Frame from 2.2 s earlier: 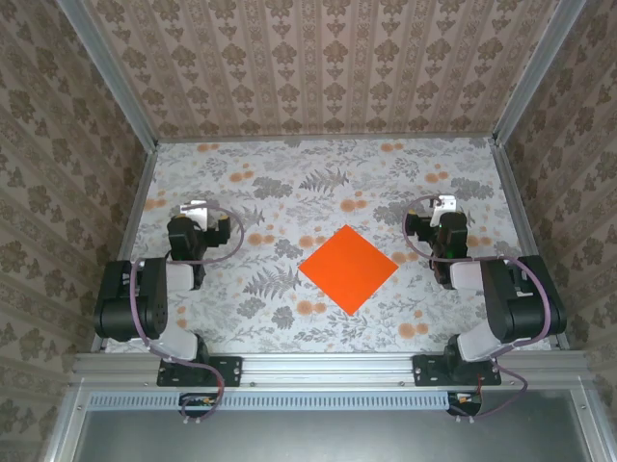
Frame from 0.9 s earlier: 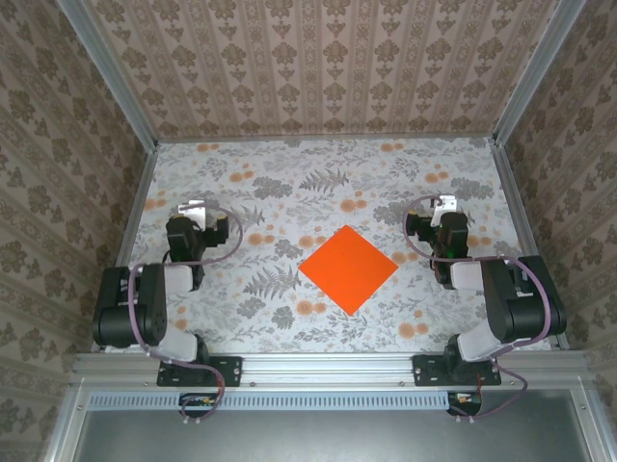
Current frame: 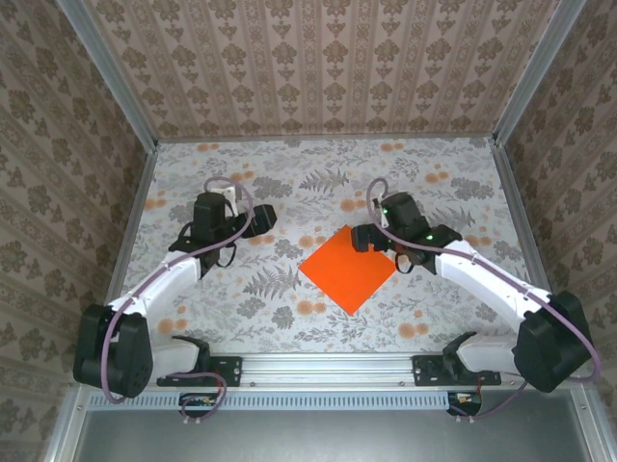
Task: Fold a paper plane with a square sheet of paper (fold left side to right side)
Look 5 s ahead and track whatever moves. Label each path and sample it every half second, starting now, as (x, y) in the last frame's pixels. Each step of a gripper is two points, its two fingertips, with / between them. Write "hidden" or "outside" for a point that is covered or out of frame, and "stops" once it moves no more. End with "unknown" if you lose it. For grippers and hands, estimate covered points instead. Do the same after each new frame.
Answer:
orange paper sheet: (348, 269) (348, 269) (345, 258) (338, 239) (334, 233) (334, 233) (334, 233) (333, 233) (333, 233) (333, 230) (337, 207)
robot's left gripper: (243, 218)/(270, 212) (242, 220)/(269, 211) (237, 220)/(264, 210) (243, 223)/(269, 212) (282, 214)/(301, 205) (305, 221)/(323, 213) (310, 231)/(328, 222) (312, 232)/(328, 224) (313, 232)/(328, 225) (308, 227)/(323, 220) (282, 213)/(294, 200)
robot's right gripper: (358, 234)/(391, 229) (337, 273)/(368, 262) (332, 267)/(363, 259) (322, 234)/(353, 236) (330, 227)/(361, 231) (347, 231)/(378, 237) (349, 235)/(380, 242) (348, 234)/(378, 241) (339, 237)/(361, 242) (340, 240)/(346, 242) (341, 217)/(344, 219)

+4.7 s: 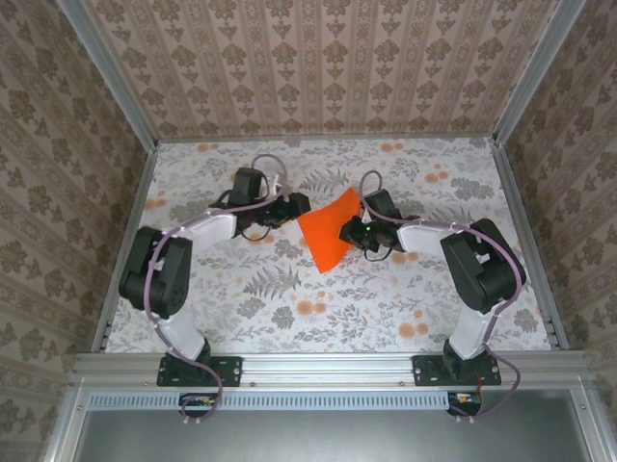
orange paper sheet: (333, 229) (340, 192) (343, 168) (340, 167) (330, 176) (325, 216) (323, 248) (320, 254) (323, 255) (328, 255) (330, 254)
robot's left gripper: (296, 216)/(311, 208) (286, 205)/(292, 190) (305, 190)/(303, 174) (319, 184)/(317, 173) (310, 178)/(310, 178) (308, 209)/(308, 209) (305, 239)/(305, 239) (299, 246)/(300, 245) (304, 243)/(314, 237) (315, 242)/(327, 235) (319, 242)/(328, 237)
robot's right gripper: (341, 237)/(345, 239) (342, 197)/(344, 199) (342, 169)/(343, 171) (338, 170)/(339, 172) (342, 181)/(344, 187) (369, 204)/(385, 213) (362, 229)/(373, 234) (347, 252)/(353, 255) (346, 251)/(351, 253) (344, 250)/(350, 252) (344, 246)/(354, 250)

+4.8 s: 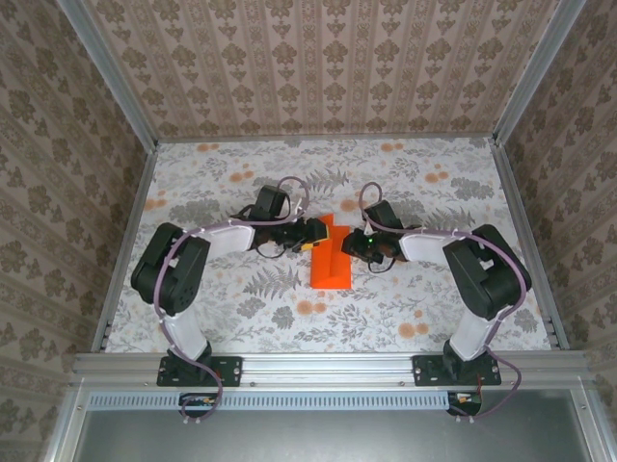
robot's left gripper: (318, 243)/(328, 237) (321, 240)/(325, 238) (322, 240)/(325, 239) (319, 243)/(324, 240) (312, 247)/(324, 242) (315, 252)/(328, 248) stops
robot's right gripper: (344, 249)/(350, 252) (341, 238)/(353, 244) (334, 237)/(343, 243) (336, 244)/(337, 244) (343, 253)/(344, 253) (343, 253)/(345, 254) (348, 246)/(359, 250) (373, 241)/(388, 247) stops

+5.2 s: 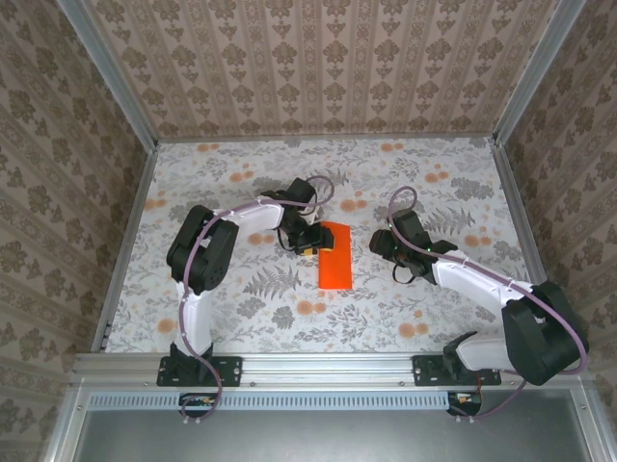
robot's left gripper: (316, 254)/(330, 251) (316, 254)/(330, 251) (316, 254)/(330, 251) (316, 254)/(330, 251) (308, 248)/(324, 245) (332, 248)/(337, 247) (331, 258)/(335, 258) (327, 259)/(329, 259) (313, 259)/(315, 258) (330, 253)/(332, 253) (328, 260)/(330, 260)
robot's right gripper: (377, 241)/(392, 247) (360, 253)/(364, 254) (346, 253)/(348, 254) stops

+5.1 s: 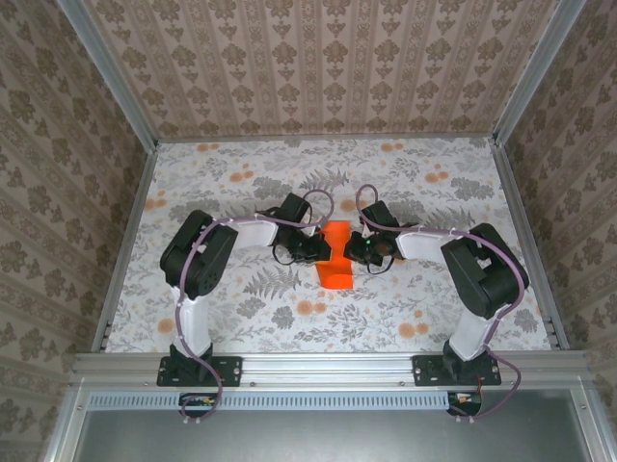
robot's left gripper: (328, 261)/(330, 260) (329, 261)/(330, 260) (328, 261)/(330, 261) (326, 265)/(328, 265) (323, 277)/(325, 277) (320, 289)/(321, 289) (323, 271)/(325, 271) (327, 265)/(330, 264) stops
robot's right gripper: (346, 255)/(348, 256) (334, 240)/(336, 240) (330, 238)/(331, 239) (331, 238)/(332, 238) (331, 238)/(332, 238) (331, 238)/(332, 239) (331, 238)/(332, 238) (331, 238)/(332, 238) (334, 235)/(341, 237) (345, 260)/(347, 260) (342, 271)/(344, 272)

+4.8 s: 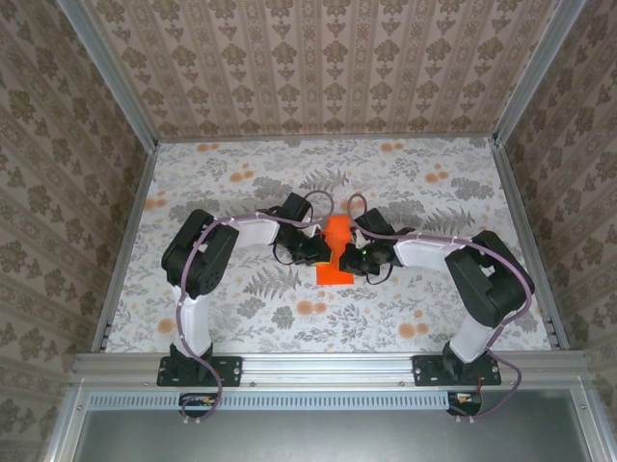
orange paper sheet: (335, 250) (335, 250) (335, 250) (335, 250) (336, 250) (336, 249) (333, 245) (326, 234) stops
robot's left gripper: (328, 263)/(330, 262) (327, 258)/(330, 257) (330, 248)/(331, 247) (326, 242)/(327, 242) (323, 229)/(324, 228) (323, 221)/(324, 221) (300, 198)/(305, 196) (309, 214)/(313, 213) (318, 228)/(322, 227) stops
robot's right gripper: (341, 269)/(342, 269) (343, 271)/(345, 272) (344, 271)/(345, 271) (344, 271)/(345, 271) (346, 270)/(347, 270) (348, 269)/(349, 269) (343, 264)/(344, 264) (334, 251)/(337, 252) (348, 244)/(356, 247) (345, 245)/(352, 249) (338, 244)/(345, 249)

